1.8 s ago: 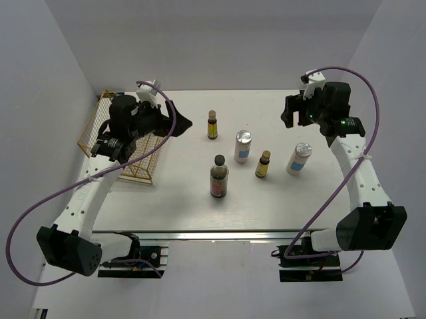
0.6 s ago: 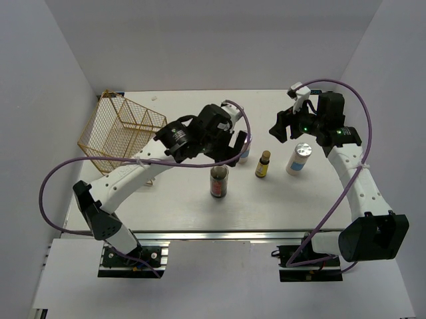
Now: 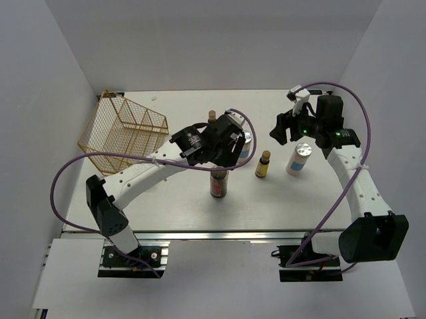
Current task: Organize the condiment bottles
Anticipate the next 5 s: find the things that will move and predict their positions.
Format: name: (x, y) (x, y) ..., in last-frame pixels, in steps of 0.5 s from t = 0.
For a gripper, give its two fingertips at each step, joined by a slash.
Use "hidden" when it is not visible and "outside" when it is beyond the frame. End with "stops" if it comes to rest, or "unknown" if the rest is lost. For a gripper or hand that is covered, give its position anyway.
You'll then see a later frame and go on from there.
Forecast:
large sauce bottle with black cap: (219, 177) (219, 177) (217, 177) (205, 156) (186, 122) (165, 99) (137, 90) (113, 91) (106, 99) (108, 112) (111, 118)
robot's left gripper: (213, 153)/(232, 162) (212, 158)/(229, 166) (216, 161)/(225, 165) (209, 144)/(218, 147) (178, 101)/(188, 101) (154, 67)/(165, 65) (118, 56)/(129, 53) (84, 54)/(94, 50) (82, 61)/(92, 57) (84, 77)/(93, 73) (91, 91)/(100, 87)
robot's right gripper: (270, 133)/(284, 124) (271, 133)/(285, 125) (271, 135)/(286, 126) (272, 134)/(285, 127) (276, 131)/(276, 131) (274, 135)/(274, 135) stops

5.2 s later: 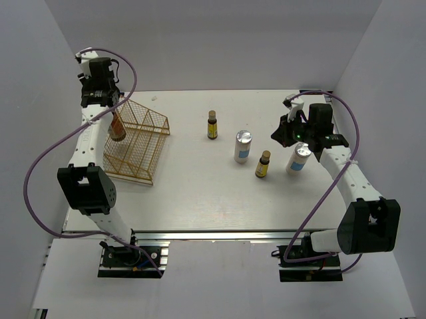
white shaker with blue label: (243, 147) (243, 147) (243, 147) (243, 147) (243, 147) (243, 147) (243, 147) (243, 147) (243, 147) (243, 147) (234, 143)
robot's left gripper: (93, 94)/(101, 90) (99, 104)/(107, 100) (95, 107)/(110, 100) (85, 104)/(106, 93) (101, 75)/(106, 73) (191, 102)/(210, 101) (214, 120)/(232, 121) (237, 132)/(255, 136) (236, 138)/(254, 145) (237, 137)/(251, 142) (232, 132)/(247, 137)
robot's right gripper: (272, 135)/(272, 135) (272, 135)/(272, 135) (272, 135)/(272, 135) (265, 140)/(279, 133) (265, 139)/(276, 132) (264, 138)/(276, 128) (267, 139)/(280, 129) (269, 139)/(284, 130) (270, 140)/(285, 131) (270, 140)/(285, 131) (277, 139)/(280, 137)

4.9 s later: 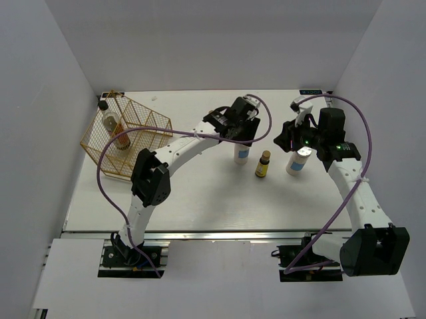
white shaker with blue label: (243, 148) (189, 122) (148, 106) (132, 116) (133, 129) (136, 136) stops
white shaker with blue label: (299, 159) (299, 159) (299, 159) (299, 159) (299, 159) (299, 159) (299, 159) (299, 159) (299, 159) (298, 158) (275, 147)
robot's left gripper: (236, 136)/(250, 141) (176, 91)/(194, 91) (138, 93)/(156, 90) (118, 103)/(135, 99) (123, 118)/(139, 115) (124, 124)/(140, 121) (121, 123)/(142, 117) (142, 100)/(152, 98) (177, 115)/(192, 115) (175, 114)/(193, 114) (171, 111)/(190, 111)
robot's right gripper: (275, 139)/(282, 135) (278, 138)/(278, 138) (278, 138)/(278, 138) (278, 138)/(278, 138) (278, 138)/(278, 138) (278, 138)/(278, 138) (277, 139)/(278, 138) (277, 132)/(292, 124) (294, 146)/(314, 142) (294, 156)/(309, 153) (294, 153)/(308, 150)

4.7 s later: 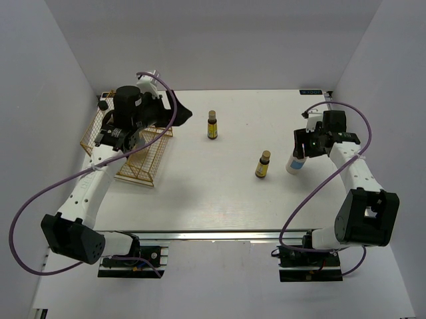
white shaker with blue label: (298, 158) (253, 137) (207, 116) (161, 116) (131, 131) (124, 136) (124, 143) (125, 150) (127, 154) stops
robot's left gripper: (173, 113)/(191, 113) (166, 97)/(186, 97) (136, 84)/(161, 82) (100, 87)/(129, 82) (88, 94)/(118, 88) (88, 101)/(118, 95) (90, 106)/(120, 99) (93, 108)/(122, 102) (97, 109)/(125, 103) (136, 93)/(140, 93) (186, 113)/(205, 111)
robot's right gripper: (295, 154)/(309, 151) (292, 127)/(305, 121) (218, 104)/(226, 93) (151, 118)/(156, 107) (127, 124)/(133, 113) (117, 134)/(123, 122) (118, 139)/(125, 126) (119, 151)/(125, 138) (121, 156)/(128, 141) (133, 119)/(134, 118) (256, 85)/(266, 81)

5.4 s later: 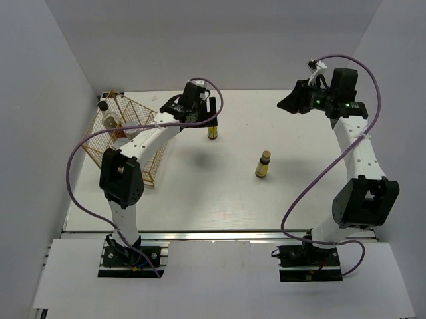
small yellow-label bottle: (212, 126) (212, 126) (212, 126) (212, 126) (212, 126) (205, 120) (163, 103) (158, 121) (156, 131) stops
robot's left gripper: (196, 124)/(215, 123) (200, 119)/(217, 119) (204, 112)/(217, 112) (205, 113)/(218, 113) (208, 117)/(215, 117) (201, 110)/(208, 110) (155, 93)/(164, 92) (152, 112)/(160, 111) (152, 123)/(160, 122) (145, 122)/(165, 119) (142, 95)/(163, 92)
robot's right gripper: (277, 104)/(283, 103) (277, 109)/(283, 108) (277, 111)/(283, 110) (277, 111)/(282, 110) (277, 111)/(282, 110) (276, 115)/(281, 114) (278, 116)/(278, 116) (278, 116)/(278, 116) (278, 117)/(278, 117) (275, 119)/(280, 117) (260, 137)/(269, 125)

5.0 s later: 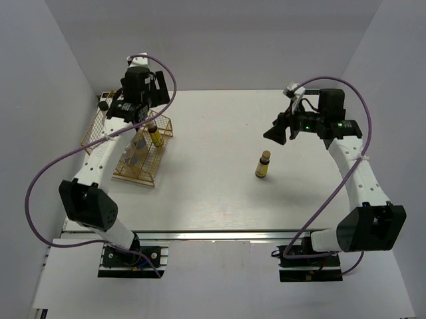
small yellow-label bottle: (263, 165) (263, 165) (263, 165) (258, 162) (228, 146) (176, 138) (152, 143) (152, 145) (151, 147) (149, 148) (148, 148)
robot's left gripper: (142, 97)/(164, 94) (145, 99)/(161, 97) (143, 109)/(161, 106) (143, 111)/(161, 108) (137, 103)/(158, 99) (118, 98)/(142, 94) (113, 106)/(138, 101) (114, 108)/(140, 103) (118, 111)/(143, 106) (119, 108)/(144, 103) (148, 109)/(169, 107)
robot's right gripper: (263, 134)/(272, 123) (261, 150)/(272, 139) (261, 159)/(269, 151) (260, 160)/(264, 155) (240, 149)/(243, 144) (164, 122)/(167, 117) (143, 134)/(146, 127) (144, 140)/(147, 134) (143, 144)/(148, 134) (145, 138)/(151, 124) (221, 104)/(236, 94)

